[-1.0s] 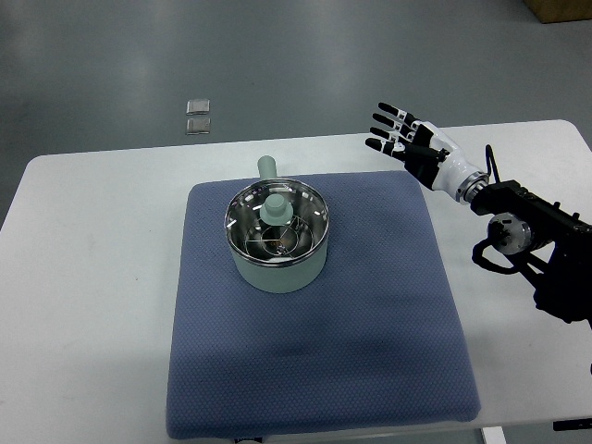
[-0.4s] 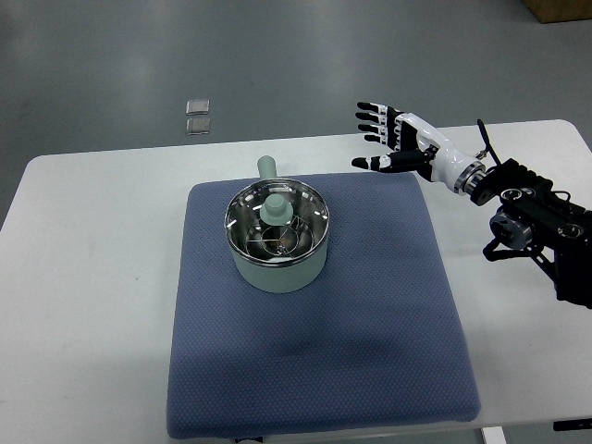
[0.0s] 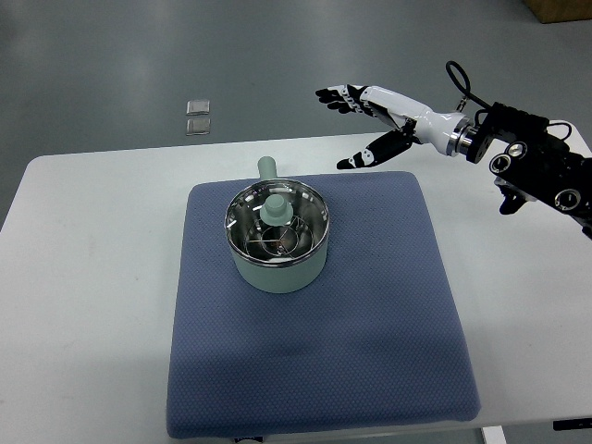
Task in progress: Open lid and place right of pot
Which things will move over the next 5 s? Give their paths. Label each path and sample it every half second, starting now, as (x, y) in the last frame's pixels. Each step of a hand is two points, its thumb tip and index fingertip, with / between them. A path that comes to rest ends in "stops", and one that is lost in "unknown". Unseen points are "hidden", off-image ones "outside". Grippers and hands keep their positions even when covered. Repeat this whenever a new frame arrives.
glass lid with green knob: (277, 220) (277, 220) (277, 220) (277, 220) (277, 220) (275, 220) (272, 220) (274, 216) (272, 209) (312, 196) (366, 206)
five-fingered robot hand: (339, 166)/(330, 105) (326, 188)/(254, 160) (303, 210)/(229, 191) (304, 212)/(240, 195) (301, 207)/(251, 200) (289, 208)/(253, 204) (283, 208)/(255, 207) (283, 204)/(257, 205) (282, 196)/(256, 196) (323, 182)/(298, 180) (379, 193)/(354, 189)

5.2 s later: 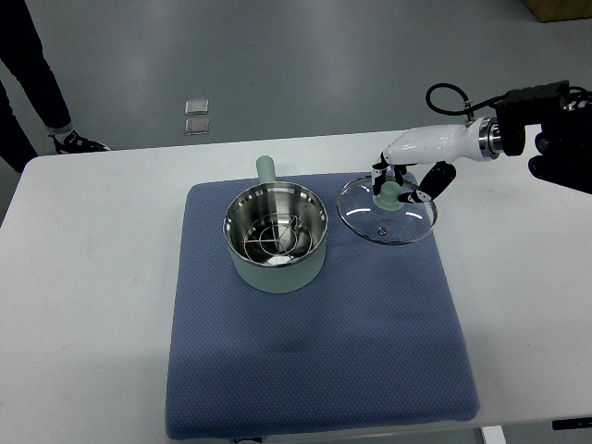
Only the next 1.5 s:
glass lid with green knob: (387, 210) (383, 224) (379, 238) (376, 246)
five-fingered robot hand: (401, 198)/(376, 192) (388, 179)/(369, 172) (376, 161)/(361, 152) (368, 150)/(356, 140)

